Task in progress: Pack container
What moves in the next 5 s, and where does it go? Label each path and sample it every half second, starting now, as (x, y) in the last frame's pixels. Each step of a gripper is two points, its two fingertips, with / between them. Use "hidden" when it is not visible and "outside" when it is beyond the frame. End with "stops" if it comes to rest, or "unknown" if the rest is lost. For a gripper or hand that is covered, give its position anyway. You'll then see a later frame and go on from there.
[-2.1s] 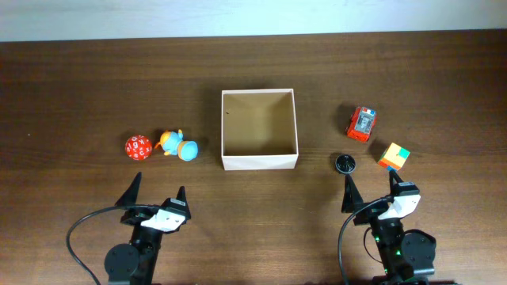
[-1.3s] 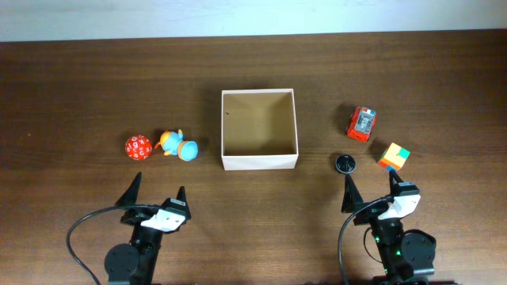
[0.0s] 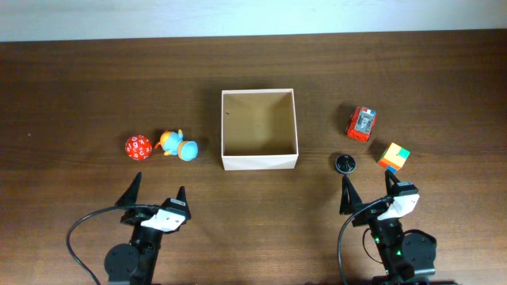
red toy truck: (361, 124) (361, 124) (361, 124) (361, 124) (361, 124) (361, 124) (361, 124) (363, 122) (353, 114) (340, 105) (327, 95)
robot's right gripper: (346, 177)/(383, 172) (363, 161)/(407, 158) (339, 97)/(379, 99) (346, 104)/(380, 117) (349, 111)/(382, 124) (344, 119)/(376, 131) (351, 123)/(369, 130) (354, 120)/(370, 125) (359, 102)/(375, 105) (341, 98)/(352, 100) (326, 97)/(335, 98)

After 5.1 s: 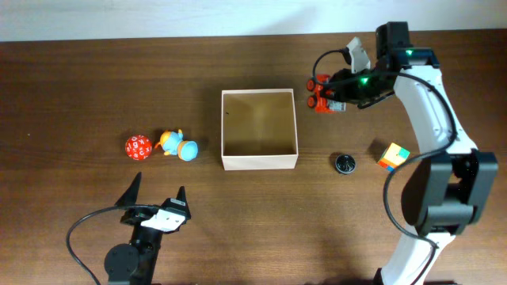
red toy truck: (325, 93) (294, 75) (242, 91) hidden hidden (235, 122) stops
robot's right gripper: (321, 94)/(330, 95) (297, 79)/(303, 76) (241, 95)/(253, 93) (237, 109)/(249, 109) (236, 110)/(248, 110) (228, 118)/(240, 118) (222, 119)/(243, 119) (227, 116)/(249, 115) (264, 107)/(270, 107) (249, 114)/(255, 113) (241, 112)/(247, 111)

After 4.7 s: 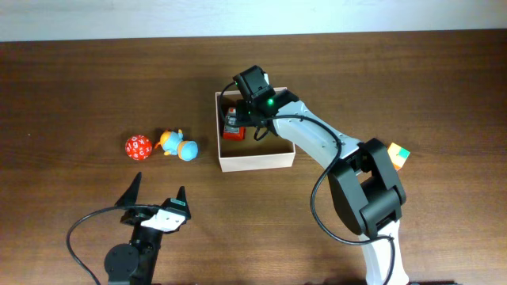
robot's right gripper: (246, 112)/(252, 112) (240, 112)/(246, 111) (240, 116)/(249, 115) (256, 111)/(266, 111) (268, 108)/(279, 109) (272, 108)/(283, 110) (267, 100)/(286, 102) (339, 84)/(376, 91) (413, 113)/(455, 128) (380, 134)/(411, 149) (377, 155)/(409, 171)

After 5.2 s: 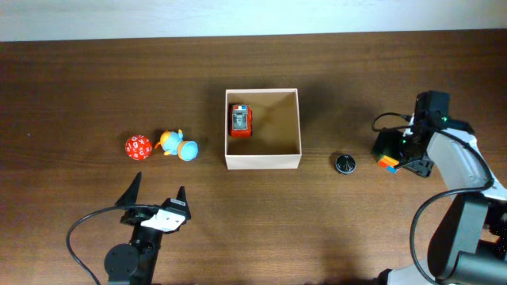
multicolored puzzle cube: (394, 158) (393, 158) (391, 157) (390, 158) (379, 118) hidden hidden hidden hidden hidden hidden
robot's right gripper: (376, 150)/(409, 166) (378, 146)/(406, 158) (381, 153)/(397, 160) (381, 154)/(396, 161) (373, 114)/(387, 120) (290, 100)/(301, 97) (259, 118)/(275, 113) (267, 118)/(283, 114) (272, 113)/(288, 109) (274, 110)/(290, 107) (273, 115)/(289, 112)

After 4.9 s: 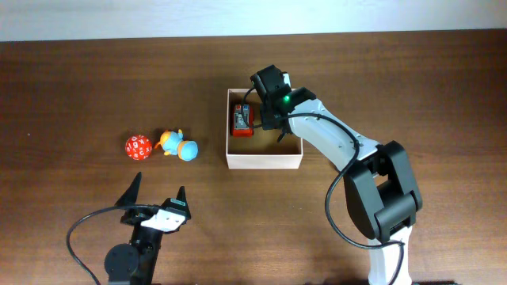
robot's right gripper: (274, 115)/(289, 112) (270, 114)/(292, 111) (277, 112)/(284, 111) (271, 111)/(271, 111) (263, 113)/(263, 113) (271, 109)/(271, 109) (278, 108)/(278, 108) (271, 131)/(271, 131) (279, 135)/(279, 135) (284, 128)/(284, 128) (289, 124)/(289, 124)

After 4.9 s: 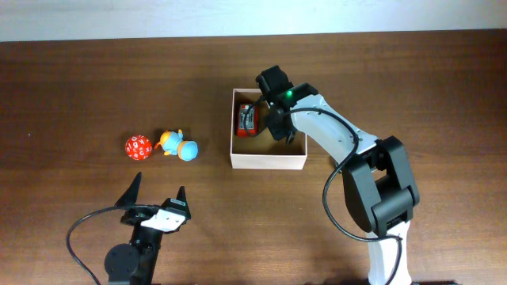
robot's right gripper: (287, 124)/(287, 124) (293, 123)/(293, 123) (280, 129)/(280, 129) (270, 109)/(290, 98) (321, 101)/(354, 97) (329, 117)/(363, 116) (331, 143)/(366, 145) (329, 162)/(364, 166) (334, 147)/(368, 152) (329, 155)/(361, 157) (331, 165)/(359, 167)

